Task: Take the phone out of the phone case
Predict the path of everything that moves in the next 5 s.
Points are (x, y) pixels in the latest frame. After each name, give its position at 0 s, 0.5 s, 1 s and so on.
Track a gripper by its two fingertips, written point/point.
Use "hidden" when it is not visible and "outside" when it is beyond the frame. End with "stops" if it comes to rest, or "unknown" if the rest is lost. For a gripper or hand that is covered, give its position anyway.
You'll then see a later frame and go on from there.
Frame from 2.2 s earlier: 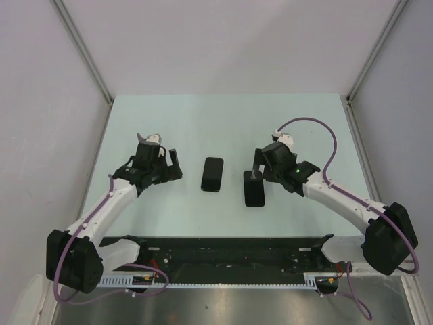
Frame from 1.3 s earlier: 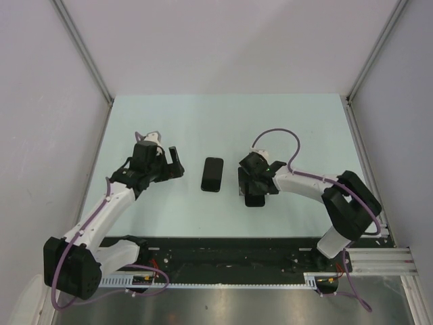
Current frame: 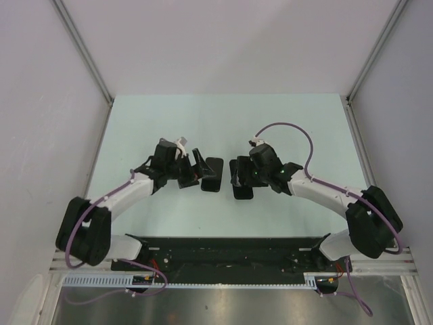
blue phone: (242, 179) (242, 182) (242, 183) (238, 177) (230, 162) (227, 152) (226, 152) (224, 151) (222, 145) (221, 138) (219, 132)
black phone case: (242, 179) (242, 182) (242, 183) (238, 177) (230, 162) (227, 152) (226, 152) (224, 151) (222, 145) (221, 138) (219, 132)
robot's left gripper: (199, 182)/(214, 174) (217, 175)/(230, 165) (233, 177)/(243, 170) (242, 174)/(244, 174) (226, 146)/(227, 145) (227, 140)/(227, 139) (226, 141)/(226, 140) (225, 140)/(224, 139) (222, 135)/(221, 134) (219, 126)/(218, 125) (218, 120)/(217, 119)
robot's right gripper: (233, 181)/(250, 181) (233, 184)/(249, 184) (233, 183)/(249, 184) (234, 180)/(254, 182) (256, 163)/(270, 167) (248, 168)/(251, 171) (238, 169)/(239, 170) (238, 167)/(238, 167) (237, 159)/(237, 160) (238, 148)/(237, 149) (239, 141)/(238, 142)

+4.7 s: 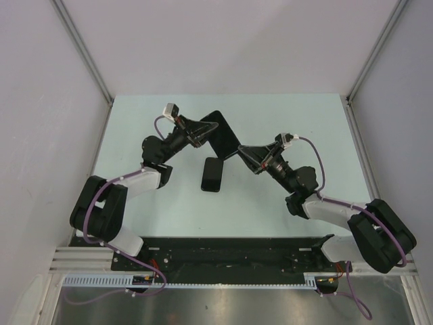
blue phone: (220, 135) (218, 129) (215, 125) (213, 121) (211, 118) (210, 115) (209, 113) (208, 105) (208, 98) (208, 95) (207, 93)
black phone case: (220, 135) (218, 129) (215, 125) (213, 121) (211, 118) (210, 115) (209, 113) (208, 105) (208, 98) (208, 95) (207, 93)
robot's left gripper: (219, 124)/(218, 123) (216, 118)/(215, 117) (212, 113)/(211, 111) (210, 109)/(208, 108) (207, 106)/(206, 105) (205, 104)/(204, 103) (204, 102)/(203, 101) (203, 98)/(202, 97) (202, 86)/(200, 85) (203, 83)/(201, 82) (201, 80)/(200, 78)
robot's right gripper: (239, 146)/(237, 147) (239, 139)/(237, 140) (238, 134)/(236, 135) (237, 130)/(235, 131) (235, 126)/(233, 127) (232, 123)/(231, 124) (231, 120)/(229, 121) (231, 117)/(229, 118) (230, 107)/(228, 108) (232, 107)/(229, 108) (231, 101)/(231, 101)

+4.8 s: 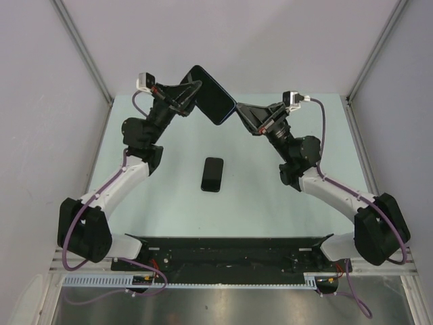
blue phone: (208, 95) (205, 89) (212, 108) (218, 123) (230, 139) (248, 152) (267, 157) (257, 169) (246, 180) (239, 189) (239, 189)
black phone case: (208, 95) (205, 89) (212, 108) (218, 123) (230, 139) (248, 152) (268, 156) (267, 165) (265, 174) (278, 177) (313, 175)
robot's left gripper: (204, 82)/(202, 81) (199, 78)/(198, 77) (211, 93)/(209, 92) (215, 105)/(214, 104) (237, 133)/(234, 127) (251, 158)/(247, 144) (252, 165)/(249, 151) (245, 165)/(252, 154) (238, 188)/(252, 178) (232, 185)/(247, 177) (199, 164)/(218, 159)
robot's right gripper: (233, 105)/(232, 105) (229, 98)/(230, 99) (217, 126)/(219, 125) (215, 140)/(215, 139) (234, 155)/(236, 155) (258, 155)/(259, 156) (280, 155)/(281, 157) (269, 178)/(272, 179) (266, 183)/(268, 183) (281, 181)/(283, 181) (319, 174)/(326, 182)

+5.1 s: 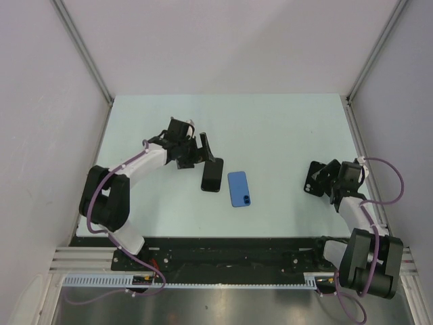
black phone in pale case: (212, 175) (212, 175) (212, 175) (212, 175) (212, 175) (212, 175) (210, 173) (215, 165) (217, 163) (221, 159) (232, 142)
robot's left gripper: (194, 166)/(214, 160) (192, 168)/(212, 163) (192, 169)/(212, 167) (200, 175)/(221, 176) (201, 176)/(222, 178) (202, 173)/(220, 175) (200, 170)/(217, 170) (208, 166)/(224, 163) (210, 162)/(225, 158) (203, 156)/(219, 147) (215, 144)/(219, 138)
robot's right gripper: (315, 174)/(328, 189) (299, 159)/(319, 172) (255, 175)/(277, 180) (261, 173)/(282, 180) (261, 173)/(282, 180) (260, 173)/(282, 180) (254, 168)/(273, 176) (225, 165)/(239, 172) (220, 167)/(229, 172) (227, 166)/(227, 166) (235, 150)/(235, 150)

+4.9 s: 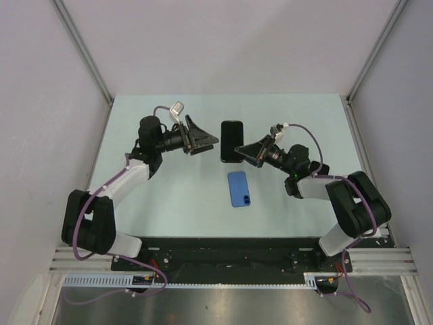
black phone in pale case: (232, 142) (230, 145) (231, 143) (231, 139) (229, 139) (225, 134) (220, 115) (214, 97) (228, 112) (226, 114) (227, 117)
robot's left gripper: (213, 146)/(218, 139) (229, 146)/(231, 141) (232, 137)/(232, 137) (232, 133)/(232, 132) (231, 132)/(231, 131) (225, 131)/(225, 130) (220, 106)/(220, 106) (213, 90)/(212, 89) (228, 103)/(227, 103) (222, 104)/(221, 104) (227, 108)/(226, 107)
robot's right gripper: (235, 149)/(235, 150) (233, 152)/(233, 152) (234, 153)/(234, 153) (240, 157)/(240, 160) (241, 153)/(240, 155) (236, 151)/(236, 151) (237, 127)/(237, 127) (236, 108)/(236, 108) (227, 102)/(227, 102) (241, 114)/(238, 117) (267, 120)/(273, 121)

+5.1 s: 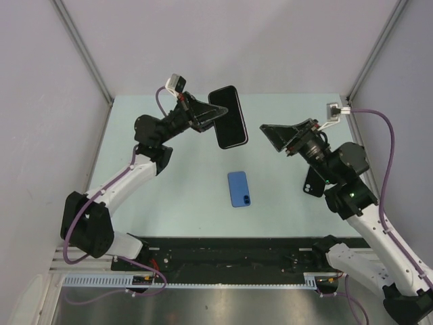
black phone in pale case: (228, 117) (229, 118) (229, 118) (228, 118) (222, 114) (217, 111) (216, 109) (215, 111) (221, 118) (238, 130) (254, 143)
robot's left gripper: (228, 108)/(227, 107) (229, 110)/(228, 109) (229, 110)/(229, 109) (229, 110)/(228, 109) (224, 106)/(223, 105) (218, 102)/(217, 101) (216, 100)/(216, 99) (216, 102)/(216, 101) (216, 106)/(215, 105) (219, 116)/(218, 115) (229, 146)/(233, 135)
robot's right gripper: (261, 125)/(269, 125) (253, 136)/(263, 134) (251, 138)/(261, 135) (249, 137)/(259, 135) (242, 133)/(254, 132) (235, 129)/(248, 129) (234, 127)/(246, 127) (227, 130)/(238, 131) (215, 137)/(219, 136) (217, 144)/(217, 144) (248, 150)/(249, 151)

